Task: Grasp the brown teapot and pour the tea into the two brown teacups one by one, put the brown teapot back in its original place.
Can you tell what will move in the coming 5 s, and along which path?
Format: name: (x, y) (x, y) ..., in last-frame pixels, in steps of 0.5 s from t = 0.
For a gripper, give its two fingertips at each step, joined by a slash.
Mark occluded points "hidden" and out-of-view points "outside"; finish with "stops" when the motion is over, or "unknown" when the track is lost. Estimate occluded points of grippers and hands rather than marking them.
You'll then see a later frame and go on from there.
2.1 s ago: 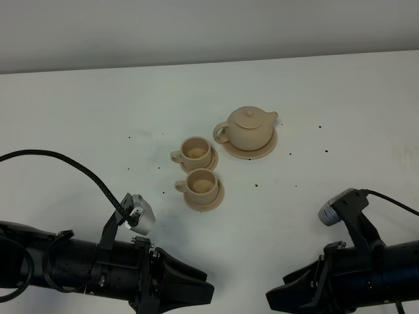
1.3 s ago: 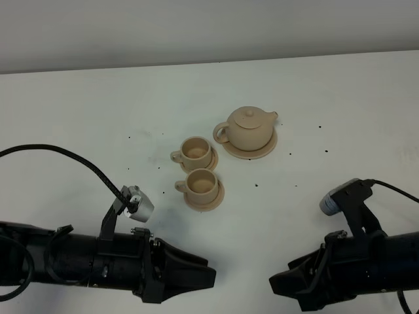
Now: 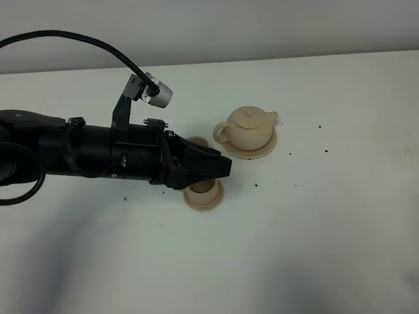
left gripper: (230, 167)/(221, 156) (228, 169)/(218, 158) (223, 153)/(211, 143) (217, 135)/(203, 125) (204, 106)/(189, 96) (199, 94)/(184, 83) (222, 95)/(208, 86) (237, 105)/(226, 103) (226, 128)/(217, 122) (219, 133)/(211, 128) (223, 137)/(214, 130)

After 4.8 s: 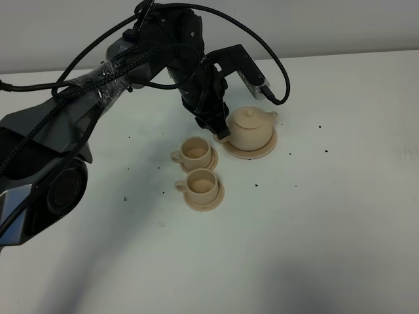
left gripper: (221, 137)/(213, 130) (226, 139)/(216, 131) (229, 140)/(217, 131) (229, 140)/(217, 132) (228, 141)/(218, 132) (228, 143)/(218, 133) (228, 144)/(219, 135) (227, 144)/(219, 135) stops

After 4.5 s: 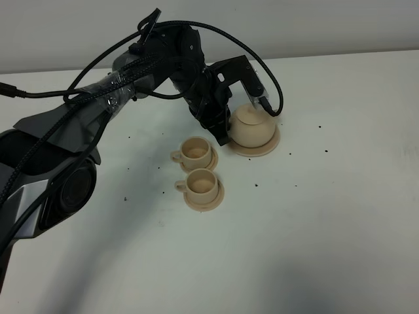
left gripper: (223, 143)/(219, 134) (225, 142)/(219, 134) (226, 142)/(220, 134) (228, 142)/(221, 133) (233, 141)/(224, 136) (237, 146)/(229, 141) (237, 153)/(227, 148) (236, 147)/(225, 142) (244, 131)/(232, 127) (248, 133)/(237, 129) (246, 136)/(235, 132)

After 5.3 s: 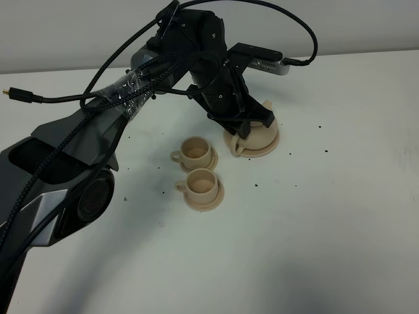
left gripper: (244, 137)/(233, 133) (244, 139)/(233, 135) (243, 140)/(233, 136) (243, 142)/(232, 138) (243, 143)/(232, 138) (243, 143)/(232, 138) (245, 140)/(235, 136) (246, 140)/(235, 136) (243, 141)/(232, 137) (234, 145)/(223, 141) (241, 150)/(230, 146)

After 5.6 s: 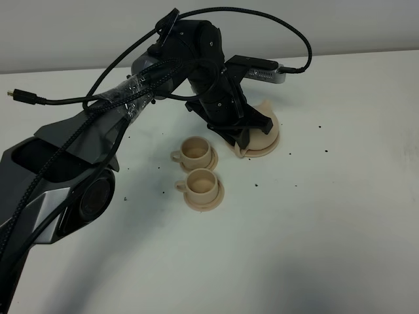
brown teapot: (255, 128) (255, 128) (256, 128) (256, 128) (254, 128) (251, 126) (248, 123) (248, 119) (251, 114) (244, 109) (227, 114)
left gripper: (244, 148)/(233, 144) (244, 148)/(234, 144) (244, 148)/(235, 144) (243, 148)/(236, 144) (238, 145)/(231, 141) (232, 141)/(226, 137) (226, 135)/(221, 131) (225, 131)/(220, 127) (226, 127)/(221, 122) (217, 122)/(212, 118) (200, 127)/(194, 123)

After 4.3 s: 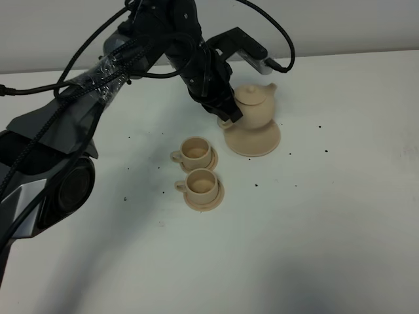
brown teapot: (251, 107) (234, 112) (218, 117) (200, 121) (177, 125) (155, 129) (150, 132) (146, 129) (149, 135) (146, 138) (150, 136)
left gripper: (225, 120)/(220, 116) (207, 125)/(202, 120) (190, 130)/(184, 125) (170, 134)/(166, 130) (145, 139)/(144, 133) (120, 144)/(122, 137) (111, 147)/(117, 138) (105, 145)/(115, 134) (103, 148)/(117, 134) (100, 150)/(114, 135) (104, 148)/(120, 130)

